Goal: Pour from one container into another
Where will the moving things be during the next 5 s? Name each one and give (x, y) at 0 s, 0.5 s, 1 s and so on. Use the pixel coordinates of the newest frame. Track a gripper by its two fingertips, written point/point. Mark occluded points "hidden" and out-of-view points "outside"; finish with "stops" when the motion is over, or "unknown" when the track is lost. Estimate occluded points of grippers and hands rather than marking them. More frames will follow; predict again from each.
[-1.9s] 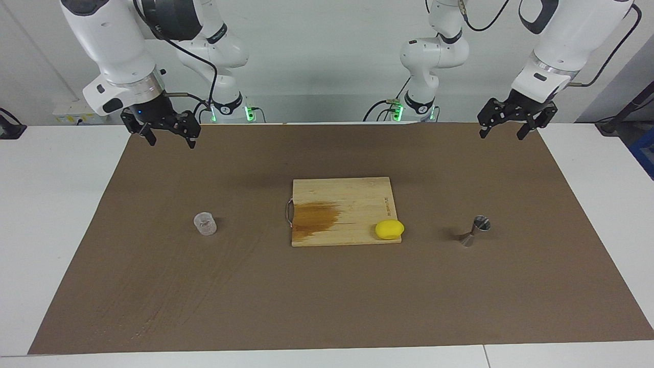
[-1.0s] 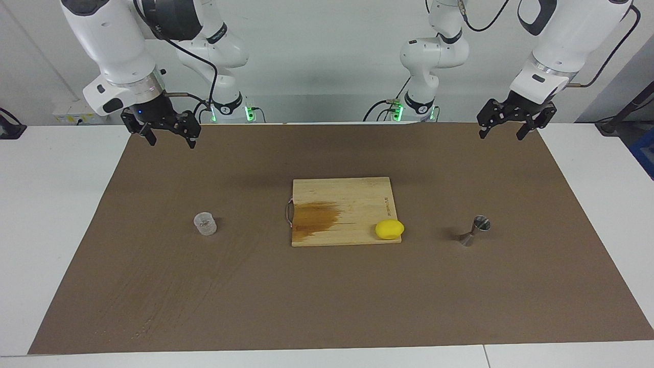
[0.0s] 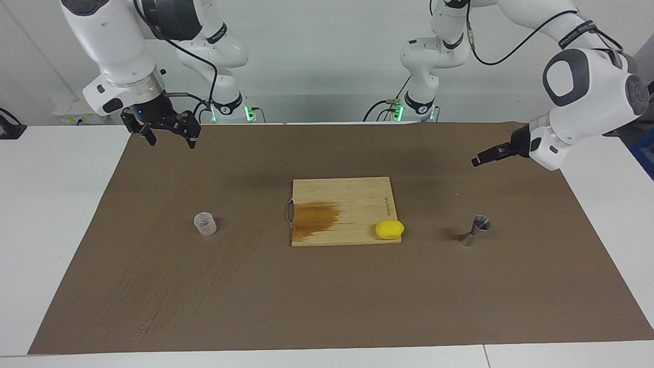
metal jigger: (474, 231) (474, 231) (474, 231) (474, 231) (474, 231) (474, 231) (470, 230) (432, 219) (361, 205) (317, 198) (310, 198)
robot's left gripper: (476, 163)/(497, 157) (498, 194)/(491, 173) (507, 218)/(482, 196) (499, 224)/(474, 203) (498, 230)/(472, 209) (490, 232)/(468, 215) (482, 231)/(468, 220) (449, 222)/(437, 208) (365, 205)/(357, 191) (312, 195)/(305, 183) (311, 199)/(304, 187)

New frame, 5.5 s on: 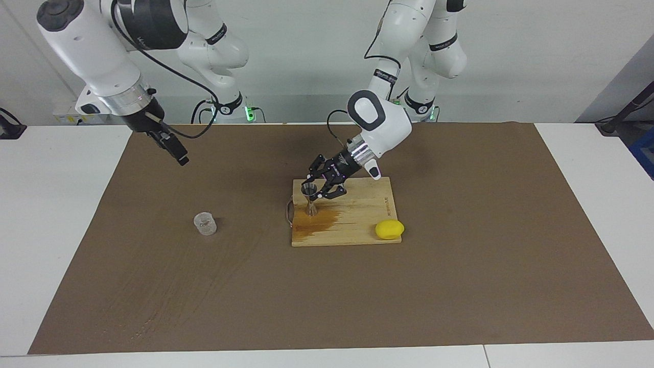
small clear cup: (205, 223) (205, 223) (205, 223) (205, 223) (205, 223) (205, 223) (206, 223) (209, 220) (249, 207) (285, 196) (292, 197)
robot's left gripper: (310, 201)/(303, 188) (314, 201)/(300, 177) (339, 196)/(328, 175) (402, 215)/(398, 202) (475, 220)/(474, 203) (485, 199)/(503, 187) (489, 172)/(519, 169) (480, 142)/(515, 142) (482, 137)/(515, 137) (483, 128)/(517, 128) (481, 128)/(515, 128)
robot's right gripper: (164, 145)/(184, 162) (161, 173)/(165, 196) (178, 201)/(176, 226) (192, 212)/(189, 236) (199, 213)/(196, 238) (205, 212)/(203, 236) (208, 215)/(206, 234) (210, 217)/(209, 230) (251, 204)/(251, 218) (284, 195)/(285, 209) (294, 191)/(296, 205)

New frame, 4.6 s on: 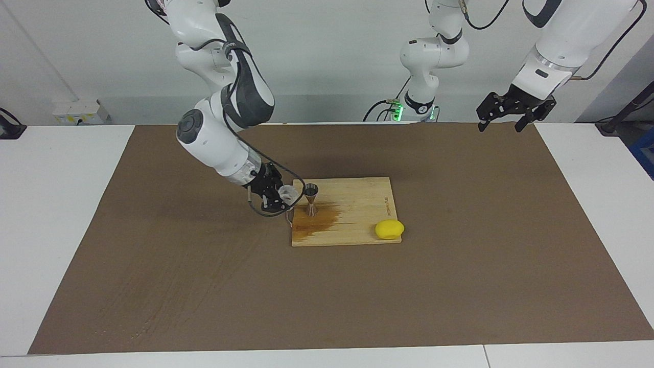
robot's right gripper: (286, 194)/(287, 208) (294, 191)/(296, 205) (294, 190)/(298, 203) (290, 190)/(296, 202) (292, 189)/(299, 200) (291, 188)/(300, 199) (290, 186)/(299, 196) (292, 185)/(301, 195) (290, 185)/(297, 196) (292, 186)/(297, 198) (278, 198)/(278, 212)

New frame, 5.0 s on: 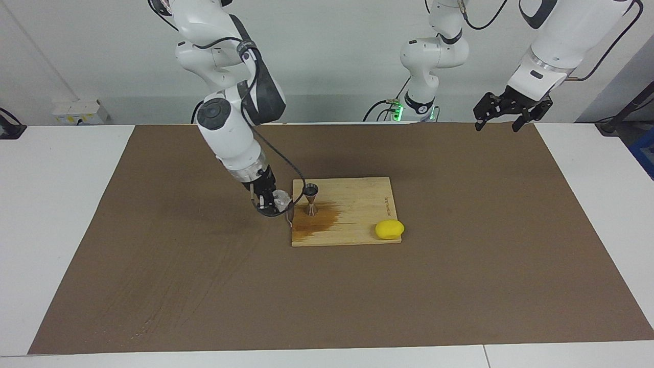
small clear cup: (281, 201) (237, 212) (205, 214) (197, 218) stops
robot's right gripper: (277, 199)/(276, 213) (239, 209)/(236, 223) (208, 210)/(206, 224) (200, 214)/(198, 227) (195, 208)/(190, 230) (168, 200)/(165, 222) (178, 197)/(196, 211) (196, 190)/(225, 194) (176, 156)/(211, 158) (170, 153)/(206, 155) (168, 151)/(205, 151)

